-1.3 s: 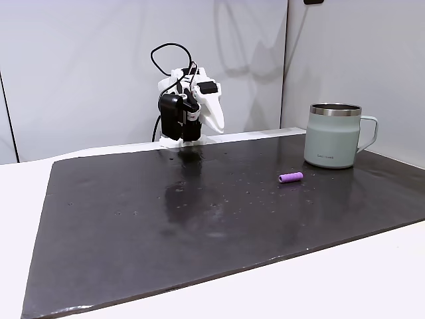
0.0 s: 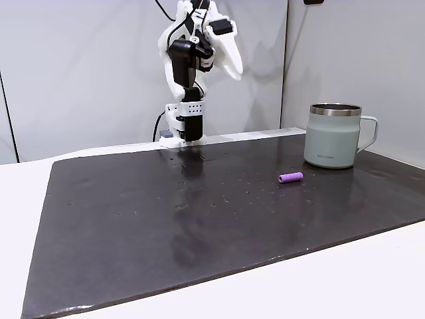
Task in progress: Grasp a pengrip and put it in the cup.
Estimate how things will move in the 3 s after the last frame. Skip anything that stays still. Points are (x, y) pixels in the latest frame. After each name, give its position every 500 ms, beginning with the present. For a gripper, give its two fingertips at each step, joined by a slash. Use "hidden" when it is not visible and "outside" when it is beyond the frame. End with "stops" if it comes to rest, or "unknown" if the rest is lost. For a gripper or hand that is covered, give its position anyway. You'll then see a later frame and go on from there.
purple pen grip: (290, 177) (290, 177) (290, 177) (290, 177) (284, 175) (284, 115) (308, 71)
white robot gripper: (240, 73)/(238, 80) (265, 75)/(259, 84) (291, 128)/(278, 128) (300, 169)/(285, 163) (291, 179)/(281, 172) (289, 116)/(281, 113) (313, 71)/(304, 70)

